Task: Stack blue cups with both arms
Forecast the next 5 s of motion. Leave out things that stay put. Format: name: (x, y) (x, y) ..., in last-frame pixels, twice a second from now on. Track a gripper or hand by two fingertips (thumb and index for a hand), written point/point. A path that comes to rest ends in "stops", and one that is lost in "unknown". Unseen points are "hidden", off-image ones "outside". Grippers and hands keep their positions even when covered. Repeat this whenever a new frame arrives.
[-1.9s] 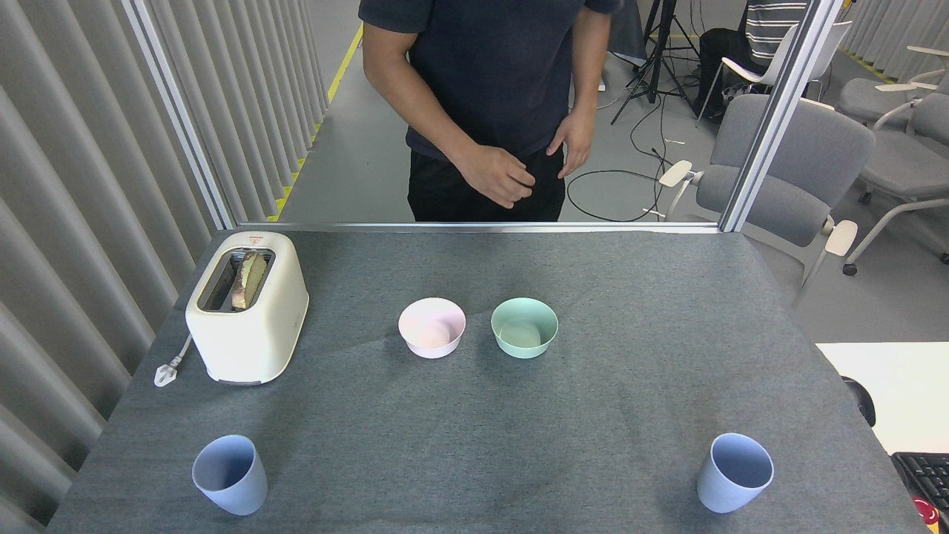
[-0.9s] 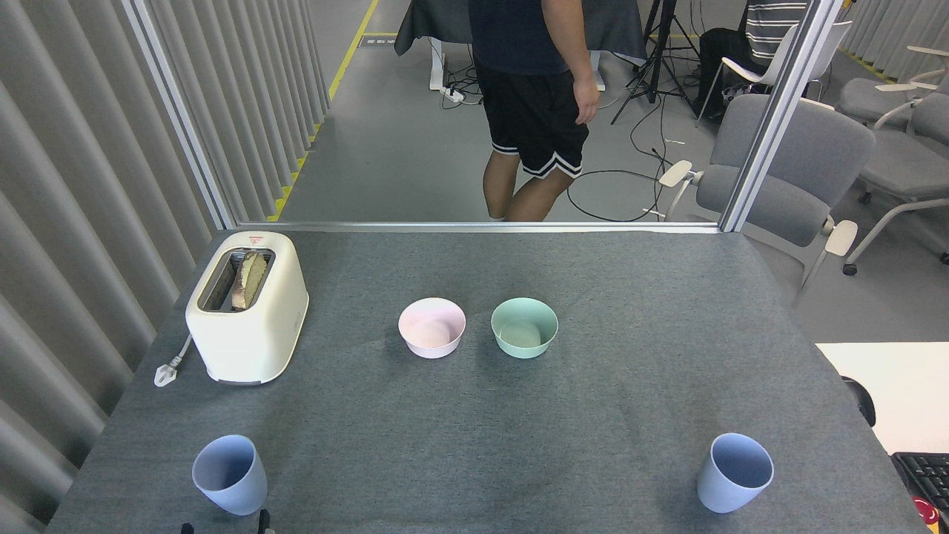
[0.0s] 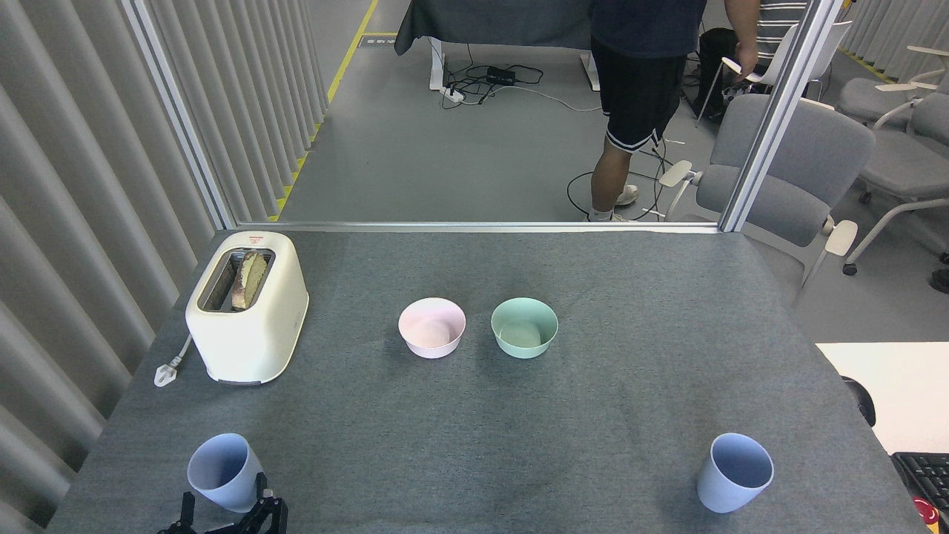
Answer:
blue cup: (225, 473) (227, 469) (266, 451) (384, 457) (459, 462) stops
left gripper: (188, 494)/(261, 475) (193, 478)/(262, 460) (240, 466)/(302, 447) (356, 462)/(414, 461) (428, 460)/(487, 473) (410, 468)/(475, 489) (341, 519)/(413, 532) (264, 523)/(337, 531) (230, 526)/(303, 531) stops
right gripper: outside outside outside outside outside outside outside outside (697, 522)/(770, 524) (701, 493)/(772, 496) (706, 467)/(777, 479)
hand on the left: (737, 70)/(740, 83) (738, 79)/(733, 90) (766, 77)/(760, 88) (817, 72)/(811, 83) (838, 66)/(833, 76) outside (753, 77)/(761, 89) (801, 96)/(798, 105) (843, 101)/(832, 109) (901, 130)/(882, 146) (929, 178)/(937, 190)
hand on the right: outside outside outside outside outside outside (845, 40)/(850, 52) (878, 56)/(878, 70) outside outside outside

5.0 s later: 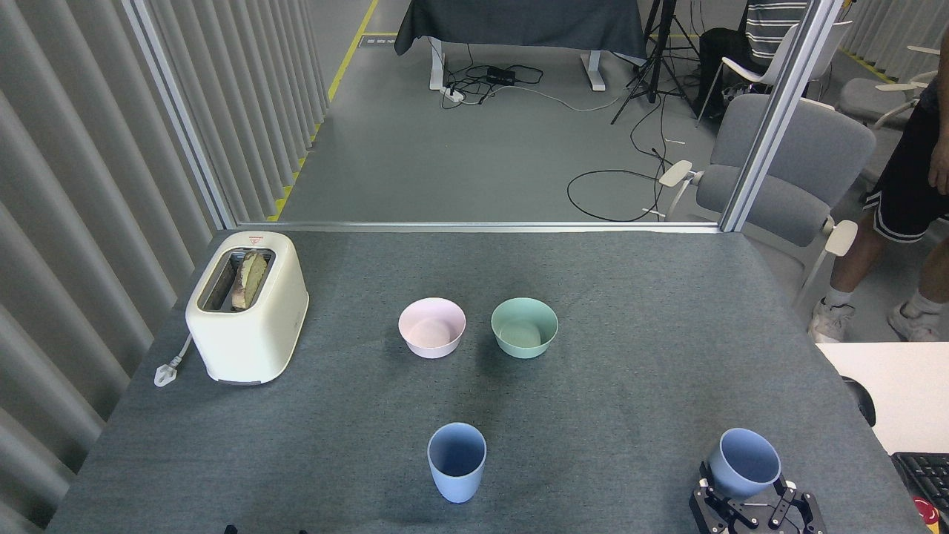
blue cup: (743, 466) (731, 452) (541, 378) (448, 377) (444, 404) (449, 412) (454, 424) (459, 436) stops
right gripper: (706, 466)/(777, 478) (696, 452)/(763, 469) (511, 385)/(573, 387) (419, 390)/(484, 380) (412, 416)/(480, 404) (419, 424)/(484, 413) (423, 435)/(488, 422) (429, 448)/(492, 434) (426, 410)/(497, 385) (541, 469)/(616, 457) (629, 522)/(704, 521)
hand on the left: (931, 181)/(940, 193) (926, 147)/(932, 157) outside (881, 93)/(867, 105) (815, 61)/(804, 69) (746, 13)/(738, 23) (652, 37)/(642, 50) (637, 57)/(624, 69) (632, 58)/(620, 70) (598, 62)/(588, 76) (597, 67)/(586, 82)
hand on the right: outside outside outside outside (894, 33)/(879, 56) outside (706, 4)/(691, 21) (713, 7)/(702, 28) (699, 16)/(688, 39) (667, 17)/(663, 35) (669, 18)/(671, 31)

